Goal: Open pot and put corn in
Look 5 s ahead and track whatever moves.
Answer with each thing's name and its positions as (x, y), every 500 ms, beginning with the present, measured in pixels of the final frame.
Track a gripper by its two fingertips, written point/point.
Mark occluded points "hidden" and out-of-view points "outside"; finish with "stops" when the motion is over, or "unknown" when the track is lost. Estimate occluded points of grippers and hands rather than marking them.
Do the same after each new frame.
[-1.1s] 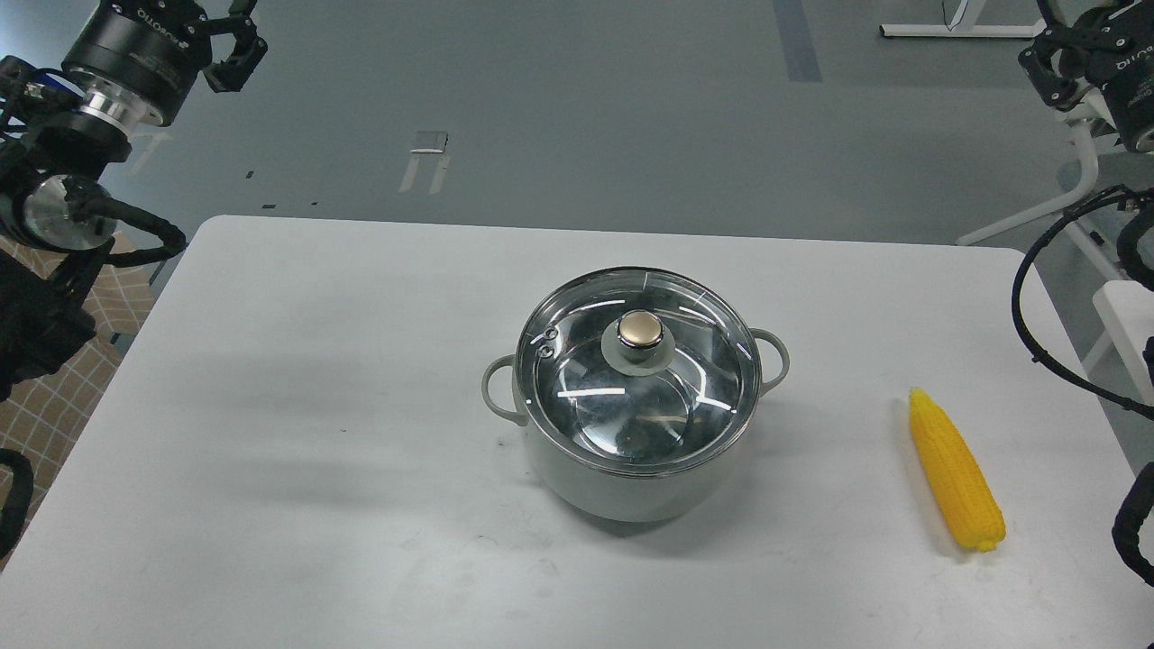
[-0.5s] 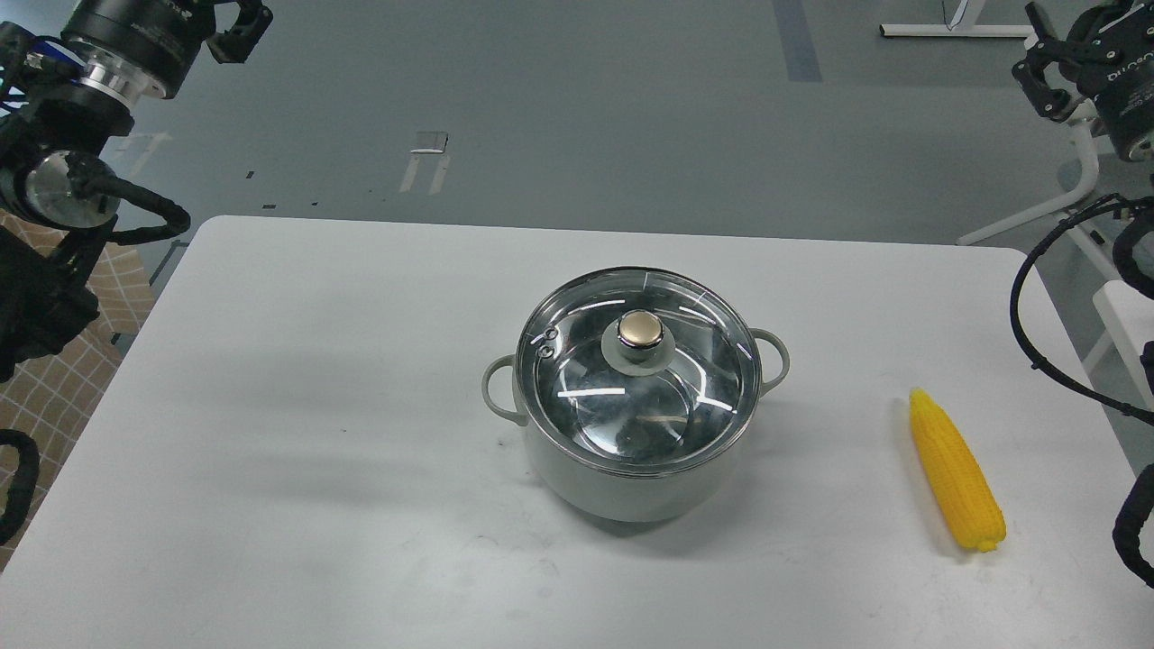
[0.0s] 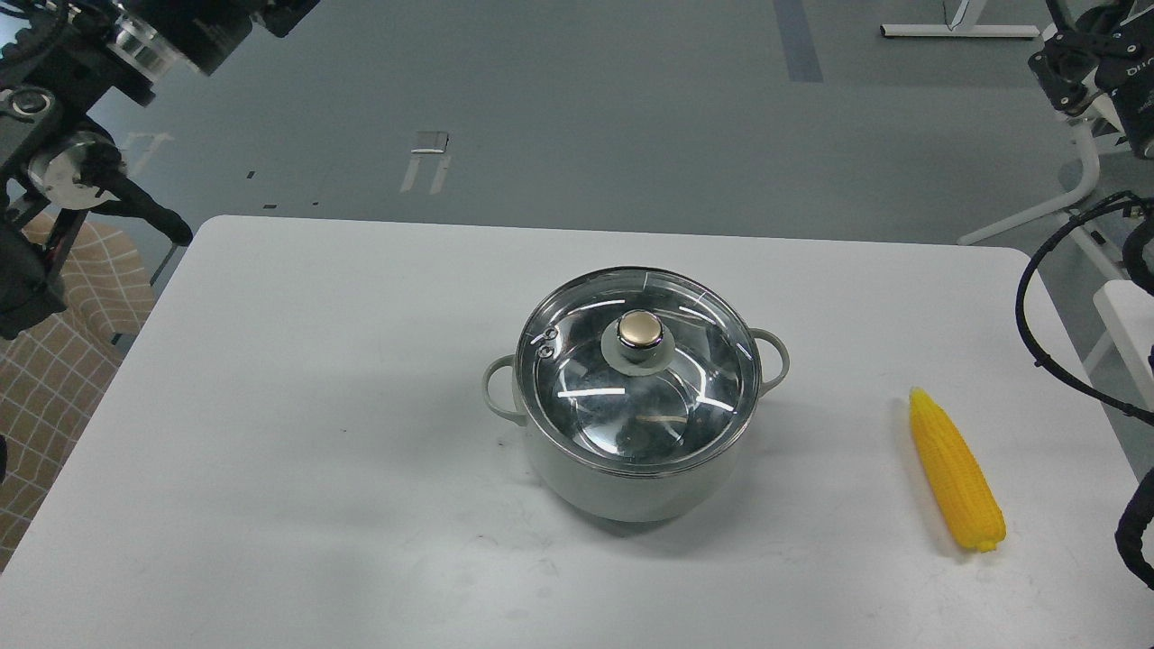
glass pot lid with gold knob: (637, 370) (637, 370) (637, 370) (637, 370) (637, 370) (629, 358) (566, 261) (316, 268) (258, 367) (263, 386) (264, 389)
robot's left gripper: outside (601, 74)/(558, 49) (687, 314)/(663, 258) (664, 353)/(644, 298) (658, 354)/(641, 313) (654, 344)/(642, 317) (587, 231)/(575, 207) (301, 238)/(283, 224) (260, 334)/(241, 325) (271, 361)/(235, 347) (251, 212)/(197, 205)
robot's right gripper: outside outside outside/(1091, 5) outside outside outside outside outside/(1104, 9) outside/(1100, 10) outside/(1096, 12) outside/(1105, 34)

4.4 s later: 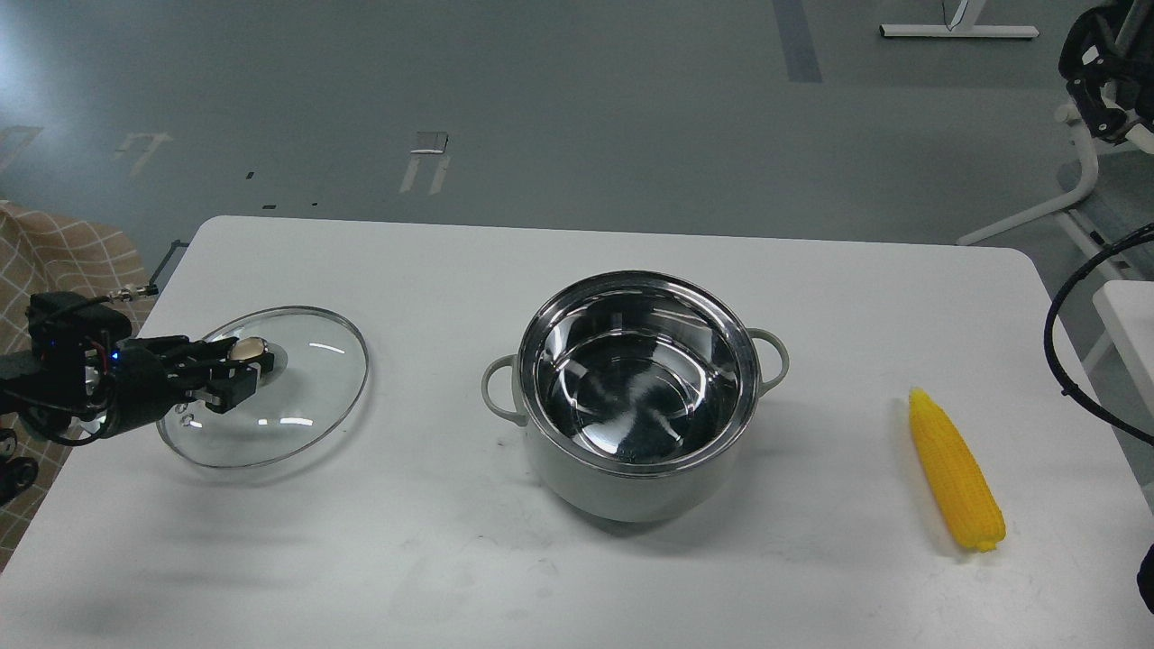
yellow corn cob: (956, 471) (956, 471) (956, 471) (956, 471) (956, 471) (957, 465) (947, 343) (806, 194) (696, 298) (651, 379) (649, 395)
robot's left gripper: (271, 359)/(235, 344) (257, 261)/(202, 250) outside outside outside outside outside outside outside outside outside
robot's right gripper: outside/(1097, 12) outside/(1105, 28) (1114, 15)/(1078, 106) (1023, 260)/(1098, 279) (937, 405)/(1009, 413) (936, 457)/(948, 458) (966, 336)/(966, 336) (742, 204)/(742, 204) (629, 317)/(651, 317) (632, 324)/(678, 323) (680, 184)/(738, 191)

